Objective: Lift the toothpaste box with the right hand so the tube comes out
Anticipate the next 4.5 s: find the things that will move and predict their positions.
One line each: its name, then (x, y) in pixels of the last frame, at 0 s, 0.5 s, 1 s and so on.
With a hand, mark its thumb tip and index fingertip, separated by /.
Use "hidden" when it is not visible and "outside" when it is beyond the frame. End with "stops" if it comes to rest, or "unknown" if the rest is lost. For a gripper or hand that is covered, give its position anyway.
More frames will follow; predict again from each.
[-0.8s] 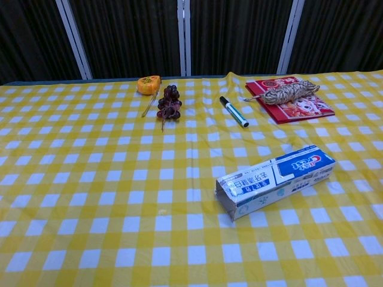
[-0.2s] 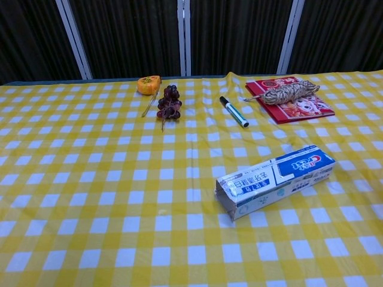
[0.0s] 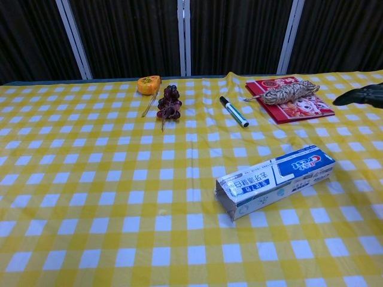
blue and white toothpaste box: (275, 182) (275, 182) (278, 182) (282, 154) (301, 82) (320, 10) (329, 14) (302, 121) (301, 149) (300, 172)
blue and white toothpaste tube: hidden hidden hidden hidden hidden (251, 112) (197, 127) stops
right robot hand: (382, 152)/(334, 103) (319, 190)/(260, 144) (302, 187)/(264, 157) (304, 158)/(273, 133) (335, 75)/(294, 57) outside outside (331, 123)/(296, 97) outside outside

